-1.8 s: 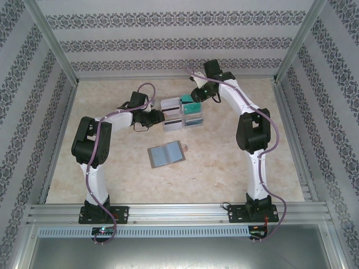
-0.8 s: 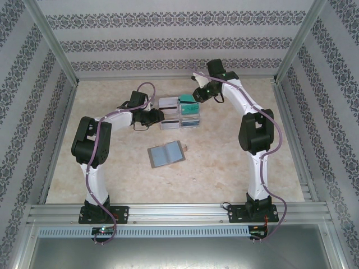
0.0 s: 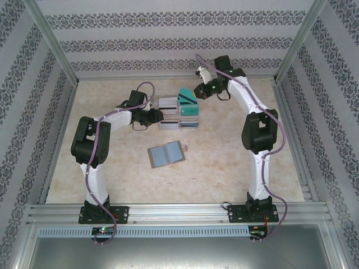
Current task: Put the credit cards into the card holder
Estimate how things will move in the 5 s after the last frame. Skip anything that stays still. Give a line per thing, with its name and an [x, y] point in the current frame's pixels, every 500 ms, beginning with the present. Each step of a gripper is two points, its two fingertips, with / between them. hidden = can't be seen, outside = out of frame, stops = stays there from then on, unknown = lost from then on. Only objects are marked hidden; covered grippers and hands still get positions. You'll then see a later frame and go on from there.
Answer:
clear tiered card stand: [179, 113] [178, 113] [177, 112] [174, 110] [172, 108] stops
teal credit card: [189, 110] [189, 110] [188, 109] [185, 108] [182, 107] stops
robot's left gripper: [158, 121]/[163, 119] [158, 121]/[163, 119] [160, 109]/[166, 106] [170, 80]/[175, 76] [176, 88]/[180, 83] [177, 87]/[181, 85] [177, 83]/[181, 83] [178, 86]/[181, 87] [178, 88]/[180, 88] stops

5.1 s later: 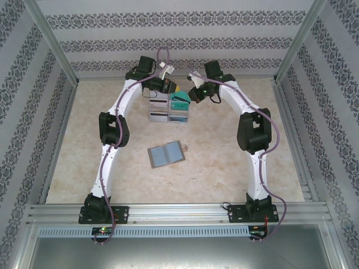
teal credit card: [181, 98] [181, 97] [181, 96] [178, 100] [175, 103] [173, 106] [171, 109] [170, 113] [169, 126] [169, 141] [170, 149]
robot's left gripper: [179, 90]/[179, 90] [178, 90]/[178, 90] [176, 89]/[176, 89] [174, 86]/[174, 86] [172, 84]/[172, 84] [167, 97]/[167, 97] [166, 100]/[166, 100] [166, 100]/[166, 101] [148, 114]/[153, 113] [143, 149]/[150, 147] [151, 155]/[155, 153]
robot's right gripper: [189, 97]/[190, 96] [187, 97]/[191, 94] [186, 98]/[192, 94] [188, 94]/[195, 90] [188, 90]/[195, 87] [179, 99]/[183, 97] [174, 108]/[176, 107] [173, 110]/[173, 110] [175, 143]/[176, 143] [171, 150]/[171, 150] [172, 151]/[172, 151]

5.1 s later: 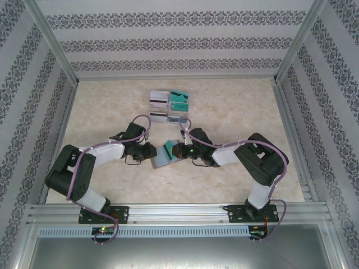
teal credit card: [170, 150] [170, 151] [171, 152] [169, 153] [166, 155] [165, 156] [165, 157] [164, 157] [163, 159] [162, 160] [161, 161]
robot's right gripper: [172, 151]/[172, 151] [171, 152]/[171, 152] [173, 154]/[174, 154] [169, 153]/[169, 153] [167, 156]/[167, 156] [169, 157]/[175, 158] [168, 159]/[174, 159] [163, 162]/[169, 161] [167, 160]/[174, 159] [161, 163]/[168, 162] [169, 155]/[176, 154]

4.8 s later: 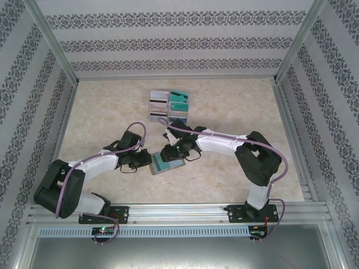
robot's left gripper: [149, 162]/[151, 161] [148, 160]/[152, 159] [148, 165]/[153, 163] [149, 165]/[154, 163] [149, 165]/[154, 163] [149, 165]/[154, 163] [141, 155]/[145, 154] [140, 139]/[146, 137] [139, 111]/[145, 108] [142, 105]/[148, 102] [143, 105]/[148, 102]
robot's right gripper: [164, 160]/[171, 158] [171, 156]/[178, 156] [173, 157]/[180, 157] [173, 159]/[181, 158] [167, 159]/[174, 158] [157, 158]/[163, 158] [154, 162]/[161, 162] [173, 120]/[180, 119] [185, 100]/[196, 97] [183, 92]/[191, 88] [180, 91]/[185, 89]

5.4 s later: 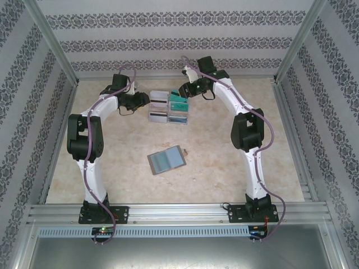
teal credit card: [179, 106] [179, 106] [179, 106] [179, 106] [178, 105] [177, 102] [177, 97] [179, 93] [179, 90] [179, 83] [179, 87]
robot's left gripper: [144, 105]/[149, 102] [144, 105]/[149, 102] [145, 105]/[150, 102] [145, 105]/[150, 102] [145, 106]/[151, 103] [145, 106]/[151, 103] [145, 107]/[151, 104] [153, 100]/[157, 96] [179, 93]/[180, 90] [177, 91]/[178, 87] [178, 85]/[178, 85]
robot's right gripper: [180, 94]/[185, 92] [180, 93]/[185, 92] [180, 93]/[184, 91] [180, 96]/[184, 95] [180, 97]/[181, 97] [179, 97]/[180, 96] [181, 91]/[181, 91] [186, 89]/[186, 89] [188, 88]/[188, 89] stops

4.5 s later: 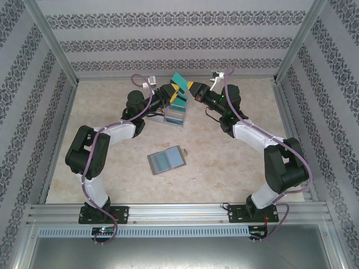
teal credit card: [179, 83] [179, 87] [179, 92] [180, 95] [177, 118] [173, 154] [171, 157] [172, 157] [171, 157] [169, 158] [167, 159]
robot's left gripper: [177, 91]/[178, 87] [178, 85]/[178, 85] [179, 90]/[179, 90] [179, 96]/[179, 96] [167, 109]/[171, 107] [146, 152]/[152, 150] [148, 161]/[153, 159] [150, 166]/[154, 164] stops
robot's right gripper: [188, 84]/[188, 84] [188, 86]/[189, 87] [195, 83]/[198, 85] [182, 97]/[183, 97] [183, 111]/[183, 111] [172, 158]/[172, 158] [171, 157]/[171, 157] [172, 158]/[172, 158] [170, 158]/[171, 158] [168, 164]/[168, 164] [168, 161]/[168, 161]

